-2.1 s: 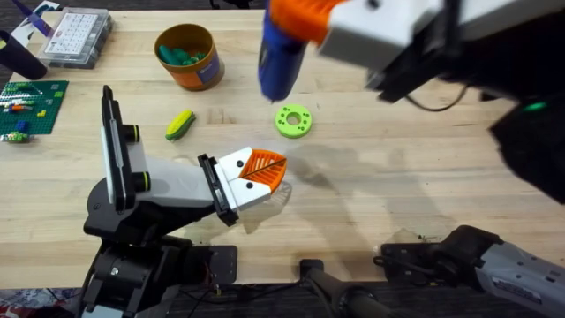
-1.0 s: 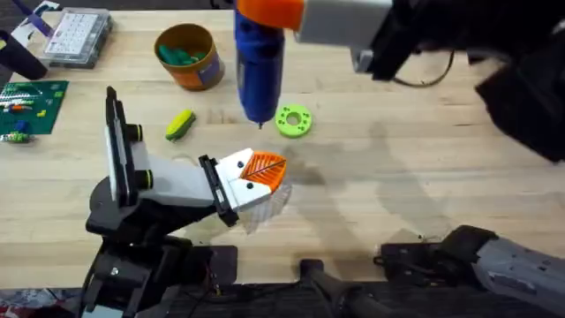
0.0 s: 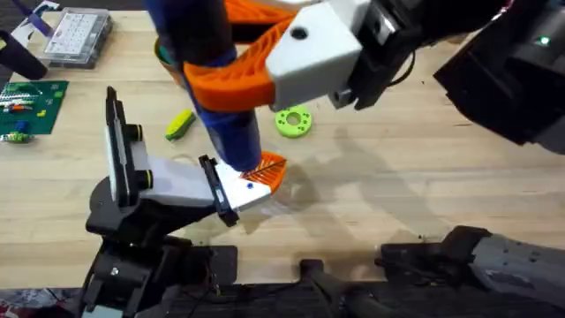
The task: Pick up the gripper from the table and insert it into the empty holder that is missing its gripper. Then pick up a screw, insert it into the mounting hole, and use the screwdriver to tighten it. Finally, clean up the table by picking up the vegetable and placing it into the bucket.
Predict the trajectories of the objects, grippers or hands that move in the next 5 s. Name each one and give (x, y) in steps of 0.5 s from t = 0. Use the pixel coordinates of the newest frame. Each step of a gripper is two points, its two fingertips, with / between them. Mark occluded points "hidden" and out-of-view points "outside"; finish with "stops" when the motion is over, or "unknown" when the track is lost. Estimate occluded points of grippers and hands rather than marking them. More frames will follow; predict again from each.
blue electric screwdriver: (210, 71) (194, 75) (188, 80) (193, 79) (198, 75) (196, 80) (196, 83) (197, 85) (194, 75) (194, 56) (235, 52)
right gripper: (185, 64)/(187, 13) (172, 84)/(174, 31) (174, 95)/(174, 45) (179, 91)/(178, 44) (184, 86)/(183, 42) (182, 91)/(181, 46) (182, 94)/(181, 50) (183, 94)/(182, 52) (178, 83)/(179, 41) (177, 65)/(180, 23) (217, 58)/(223, 24)

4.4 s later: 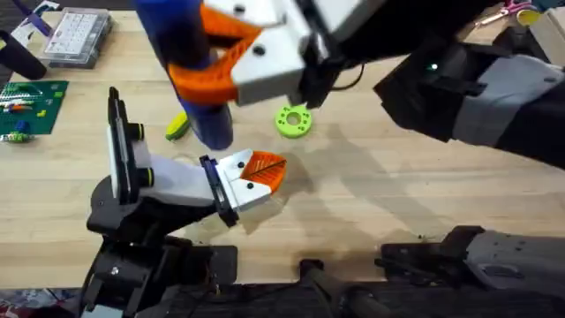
blue electric screwdriver: (186, 57) (227, 53) (268, 50) (307, 57) hidden hidden hidden (329, 49) stops
left gripper: (285, 158)/(287, 162) (285, 158)/(287, 162) (285, 158)/(287, 162) (285, 159)/(287, 163) (285, 159)/(287, 163) (285, 159)/(287, 163) (285, 159)/(287, 163) (285, 159)/(287, 163) (285, 159)/(287, 163) (256, 142)/(277, 150) (227, 125)/(267, 137)
right gripper: (169, 66)/(171, 23) (209, 59)/(214, 24) (250, 52)/(258, 25) (290, 64)/(297, 42) (315, 60)/(317, 40) (312, 72)/(316, 31) (310, 74)/(320, 19) (305, 61)/(321, 11) (325, 22)/(355, 0) (334, 36)/(367, 10) (343, 50)/(379, 20)

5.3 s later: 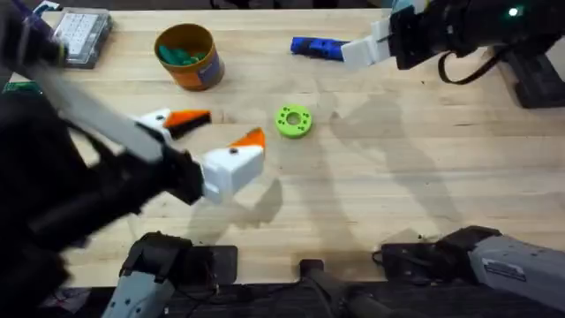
yellow and green toy corn: hidden (180, 125) (180, 125) (180, 125) (181, 125) (174, 80) (167, 35) (179, 45) (188, 50) stops
left gripper: (210, 115)/(260, 129) (184, 79)/(237, 89) (159, 100)/(212, 118) (153, 120)/(204, 136) (169, 125)/(188, 133) (165, 82)/(183, 89) (160, 39)/(178, 45) (170, 44)/(189, 50) (167, 45)/(201, 52) (141, 19)/(188, 27) (110, 49)/(176, 59)
right gripper: (348, 58)/(387, 26) (349, 64)/(388, 34) (349, 65)/(388, 35) stops

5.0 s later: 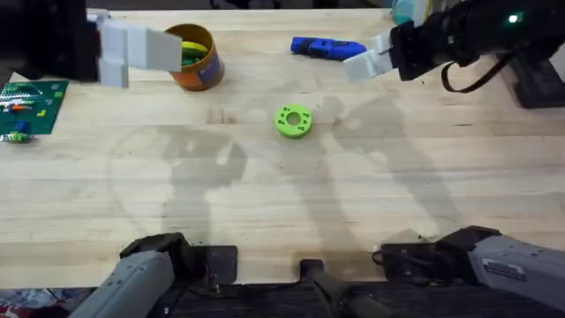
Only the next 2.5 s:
left gripper: (110, 49)/(176, 59) (113, 58)/(179, 70) (113, 58)/(179, 70) (114, 63)/(185, 76) (117, 64)/(191, 77) (126, 74)/(192, 83)
right gripper: (349, 70)/(389, 39) (349, 69)/(389, 39) (349, 69)/(389, 39) (359, 74)/(405, 50) (374, 77)/(424, 58) (390, 84)/(440, 71)

